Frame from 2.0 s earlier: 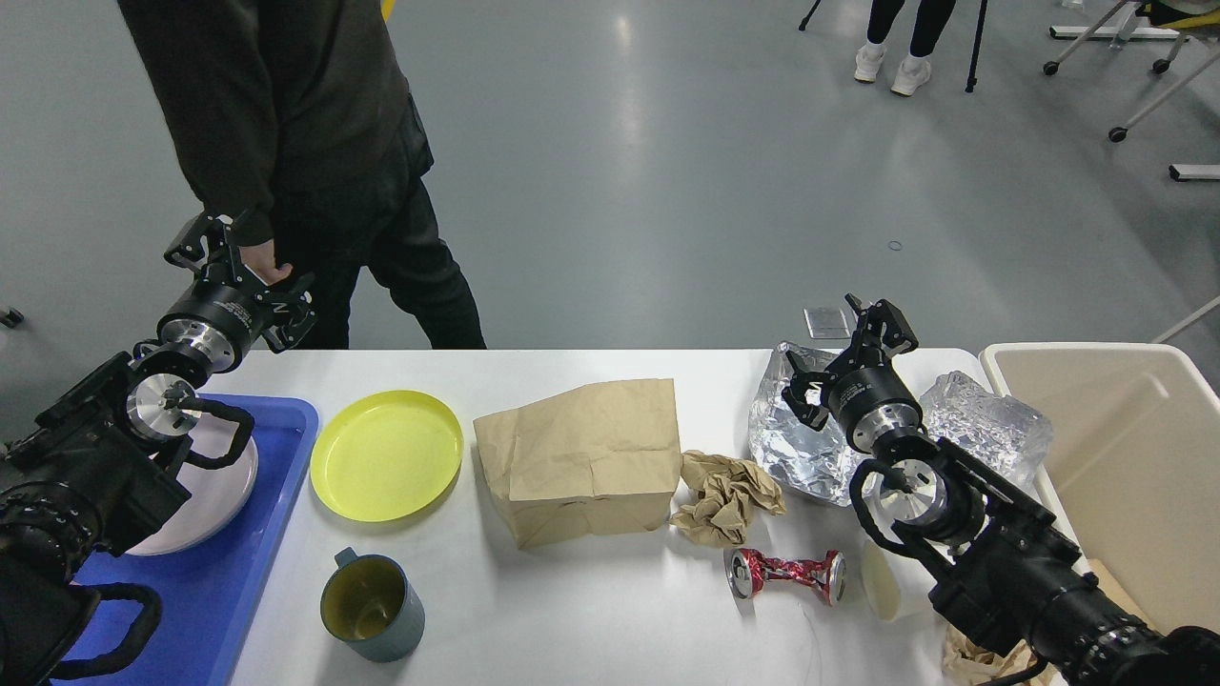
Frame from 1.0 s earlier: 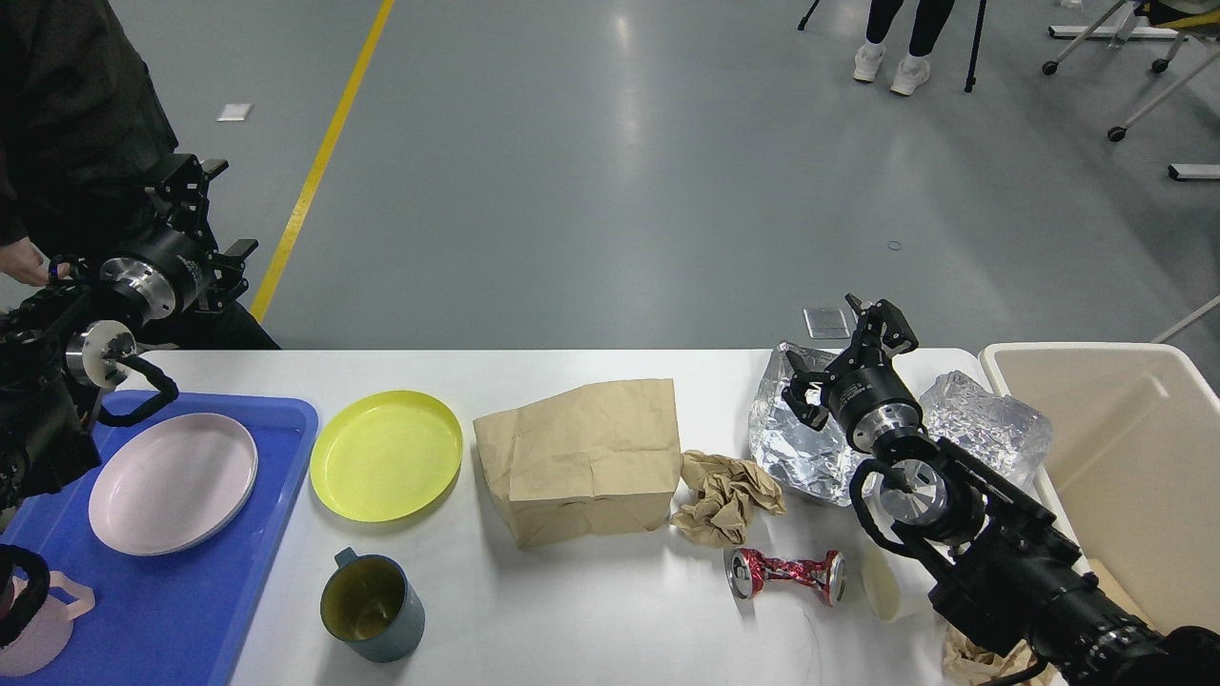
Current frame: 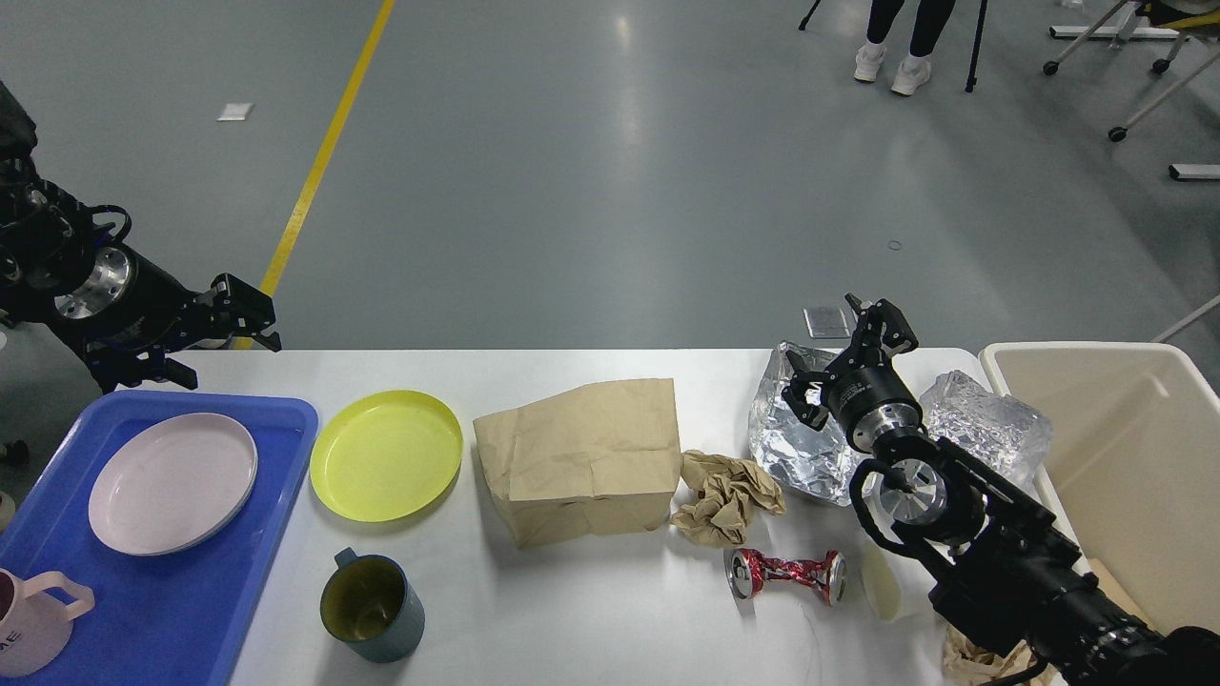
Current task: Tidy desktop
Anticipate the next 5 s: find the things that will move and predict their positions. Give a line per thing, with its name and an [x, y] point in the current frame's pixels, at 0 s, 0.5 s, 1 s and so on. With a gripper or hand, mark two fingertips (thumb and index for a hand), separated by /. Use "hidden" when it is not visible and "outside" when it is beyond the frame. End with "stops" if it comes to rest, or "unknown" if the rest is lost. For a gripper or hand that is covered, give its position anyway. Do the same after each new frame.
dark teal mug: [372, 606] [372, 606] [372, 606] [372, 606] [372, 606] [372, 606] [394, 607] [390, 571] [223, 528] [116, 595] [147, 607]
robot's left gripper: [271, 337]/[196, 371] [287, 398]/[200, 411] [327, 483]/[240, 490] [344, 519]/[259, 528] [341, 563]/[253, 571] [363, 591]/[302, 596] [361, 605]/[361, 605] [341, 570]/[341, 570] [169, 535]/[169, 535] [41, 623]/[40, 624] [89, 630]/[79, 635]

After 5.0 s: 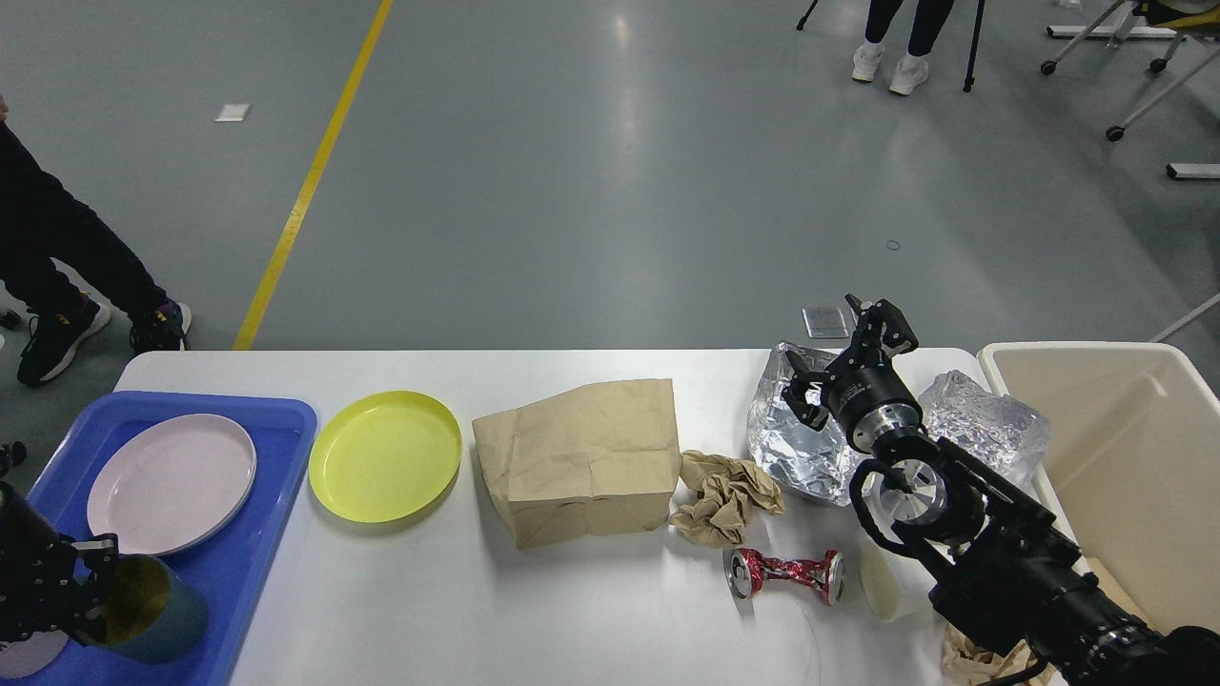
dark teal mug: [149, 608] [144, 613] [141, 617] [145, 617] [158, 616] [148, 634] [141, 636] [137, 639] [133, 646] stops
bystander's hand: outside outside [154, 96]/[148, 117] [49, 114]/[42, 133] [89, 94]/[83, 111] [83, 103]/[74, 124] [85, 99]/[78, 119] [102, 87]/[95, 106] [123, 66]/[119, 85] [122, 51]/[116, 70] [102, 53]/[96, 72]
robot's left gripper: [90, 630]/[80, 635] [103, 628]/[64, 647] [114, 619]/[29, 658] [125, 613]/[25, 658] [138, 609]/[38, 656] [130, 631]/[27, 681] [117, 633]/[12, 684] [117, 634]/[13, 684] [118, 633]/[14, 684] [53, 605]/outside [101, 421]/outside

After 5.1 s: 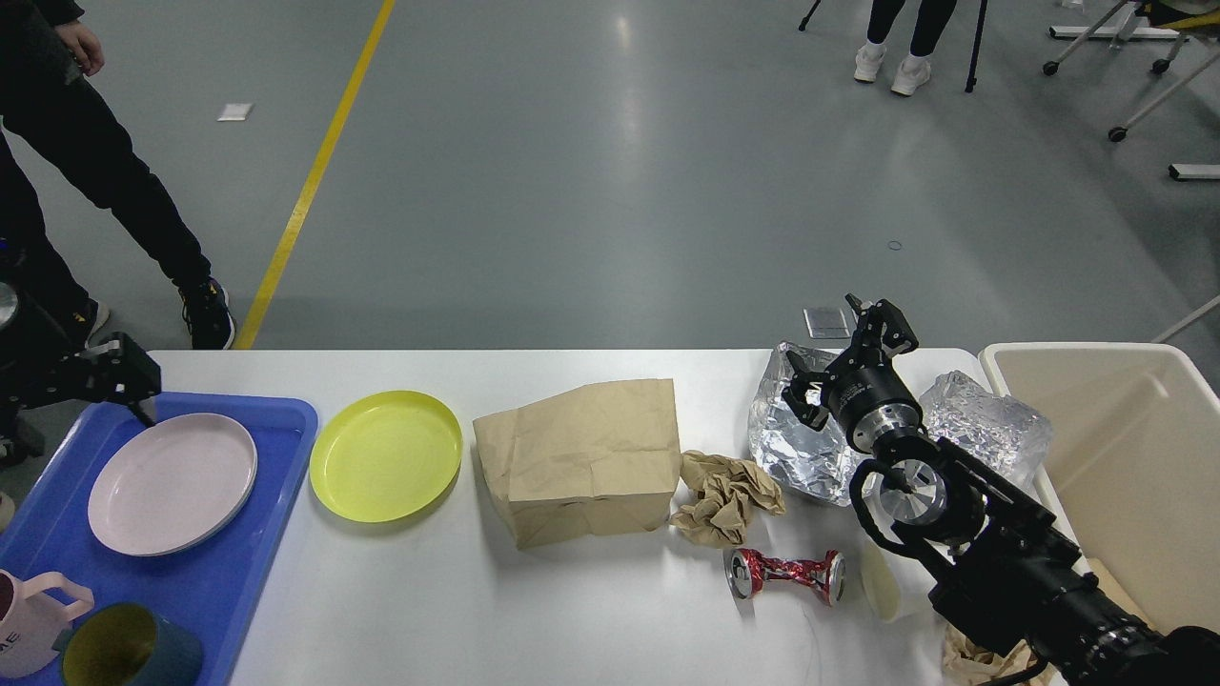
bystander's hand: [99, 53]/[93, 72] [112, 67]/[107, 86] [139, 88]/[131, 107] [151, 95]/[143, 115] [114, 93]/[105, 114] [77, 83]/[67, 102] [36, 65]/[32, 83] outside outside outside outside
robot's left gripper: [128, 416]/[24, 443] [281, 413]/[189, 414] [377, 456]/[298, 443] [402, 468]/[325, 452] [422, 442]/[348, 425] [418, 446]/[343, 430] [408, 467]/[333, 451] [397, 465]/[324, 452] [415, 473]/[346, 460] [452, 491]/[384, 480] [436, 479]/[369, 465]

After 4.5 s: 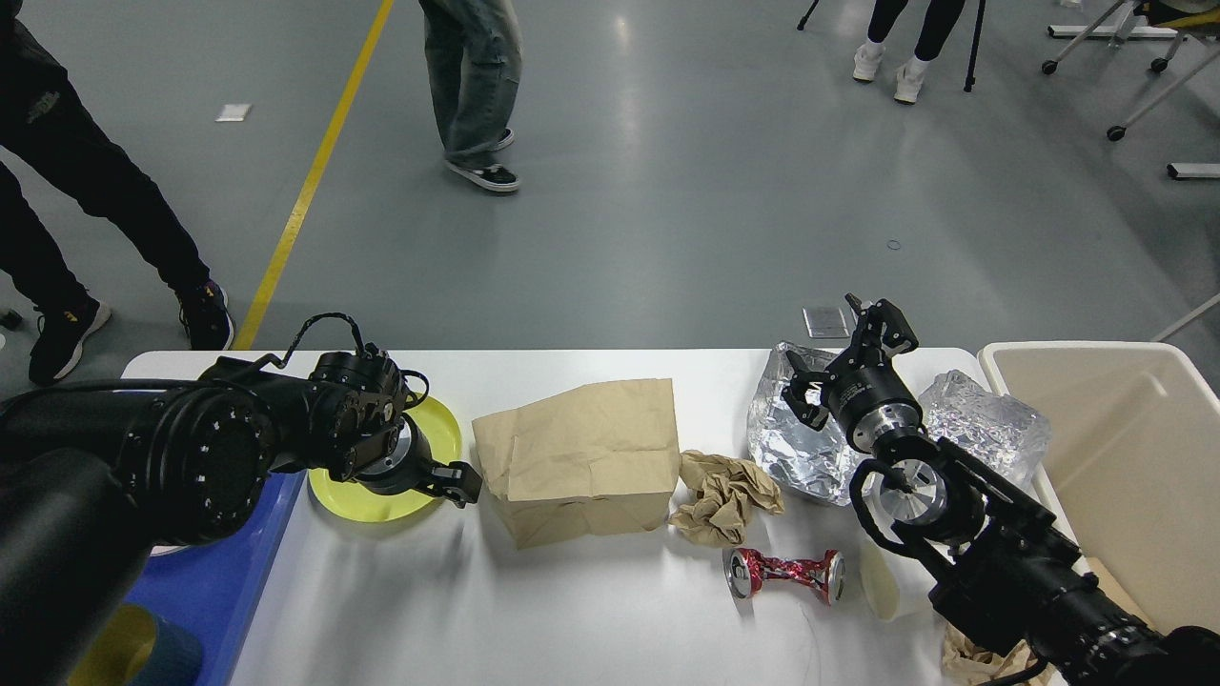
yellow plate: [387, 455] [387, 455] [387, 455] [387, 455] [387, 455] [388, 456] [388, 458] [384, 463] [378, 463] [386, 441] [357, 433]
robot's left gripper: [453, 491]/[386, 480] [436, 479]/[369, 465] [443, 486]/[380, 470] [449, 487]/[402, 476] [442, 479]/[412, 473] [456, 471]/[433, 467] [451, 481]/[436, 479] [439, 479]/[439, 479] [442, 442]/[442, 442] [449, 415]/[449, 415] [445, 427]/[445, 427]

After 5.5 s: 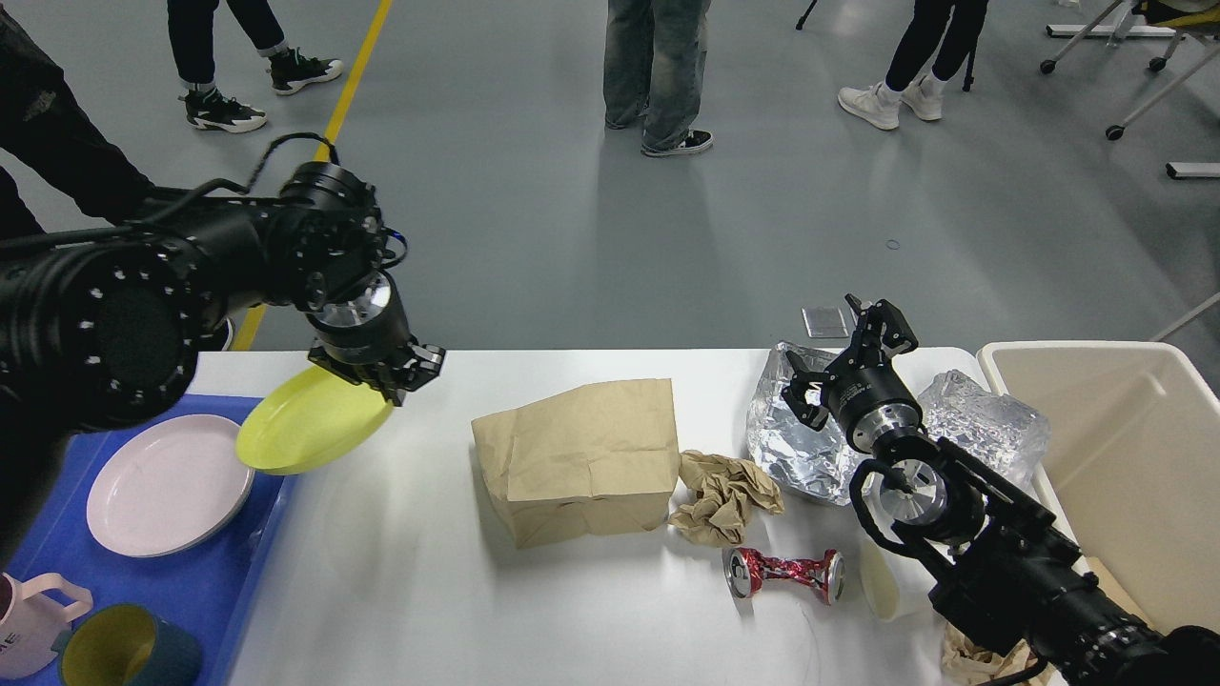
yellow plate: [316, 415] [170, 440] [99, 455] [137, 471] [171, 486] stops
bystander's hand: outside outside outside outside [112, 60]/[104, 79] [151, 69]/[143, 87] [79, 85]/[72, 104] [51, 82]/[45, 101] [70, 80]/[63, 97] [86, 75]/[79, 92] [95, 71]/[88, 88]
robot's left gripper: [399, 393]/[399, 393] [209, 384]/[209, 384] [171, 406]/[171, 406] [199, 423]/[198, 423] [238, 413]/[200, 420] [206, 376]/[132, 404] [90, 293]/[34, 350] [18, 233]/[49, 306] outside outside [2, 227]/[91, 275]

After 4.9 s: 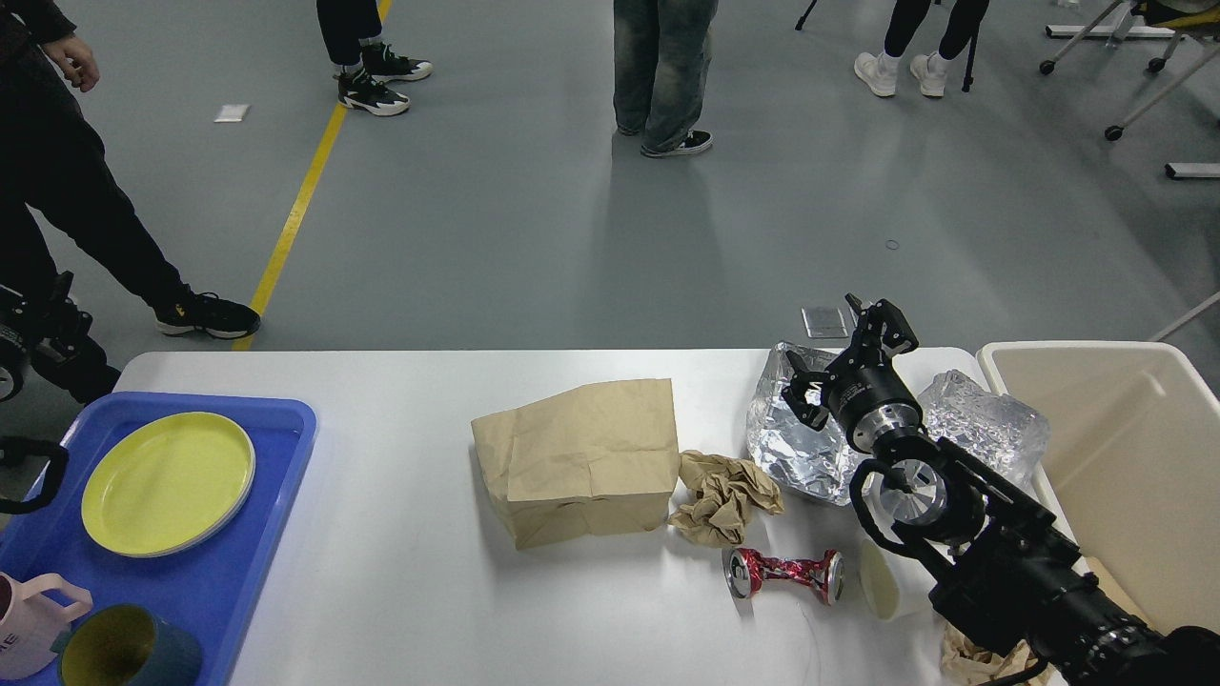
bystander's hand: [95, 71]/[88, 88] [95, 72]/[88, 90] [97, 74]/[90, 91] [99, 76]/[91, 93] [69, 52]/[78, 73] outside outside outside outside outside outside
robot's left gripper: outside/[67, 274] [49, 245]/[132, 290] [93, 245]/[177, 284] stops
robot's right gripper: [851, 294]/[798, 345] [851, 294]/[797, 345] [851, 294]/[797, 345] [851, 294]/[798, 345] [851, 294]/[798, 345] [850, 295]/[797, 346] [861, 272]/[806, 323] [900, 313]/[833, 348] [903, 311]/[834, 343] [920, 296]/[852, 333] [788, 204]/[767, 274]

